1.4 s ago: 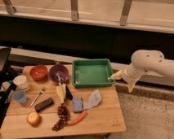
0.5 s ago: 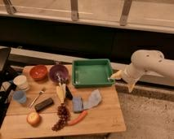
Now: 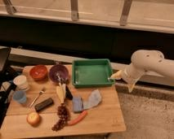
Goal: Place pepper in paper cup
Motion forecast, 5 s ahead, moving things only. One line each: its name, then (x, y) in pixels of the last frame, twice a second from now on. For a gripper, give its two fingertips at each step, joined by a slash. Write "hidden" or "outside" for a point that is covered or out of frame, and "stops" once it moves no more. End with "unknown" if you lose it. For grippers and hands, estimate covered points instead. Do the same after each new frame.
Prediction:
robot's right gripper: (114, 78)/(131, 90) (114, 78)/(131, 90) (112, 76)/(130, 88) (97, 79)/(116, 87) (90, 85)/(110, 91) (86, 88)/(106, 93) (78, 101)/(97, 104) (71, 110)/(90, 112) (71, 114)/(90, 115) stops

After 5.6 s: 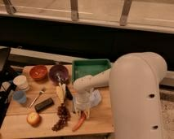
red chili pepper: (80, 122) (81, 121) (86, 106) (86, 93) (82, 87) (78, 82) (67, 74) (63, 73) (59, 72) (50, 69) (43, 66)
robot's right gripper: (78, 117)/(85, 116) (83, 115)/(84, 115) (91, 101)/(92, 101) (86, 85)/(87, 85) (85, 84)/(86, 84) (83, 79)/(84, 79) (69, 66)/(71, 66) (65, 64)/(67, 64) (62, 63)/(63, 63) (52, 59)/(53, 59) (41, 58)/(43, 57)

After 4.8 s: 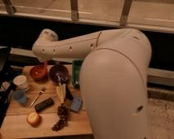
red chili pepper: (45, 67) (40, 66) (35, 65) (29, 67) (22, 71) (20, 72) (20, 72) (20, 73) (21, 76) (21, 78) (22, 80)
robot's right gripper: (47, 58)/(48, 58) (41, 57)/(42, 57) (40, 57)/(41, 57) (30, 58)/(32, 58) (22, 62)/(23, 62) (18, 63)/(19, 63) (17, 64)/(18, 63) (18, 65)/(22, 63) (14, 69)/(26, 63) (12, 73)/(25, 66) (11, 74)/(25, 68)

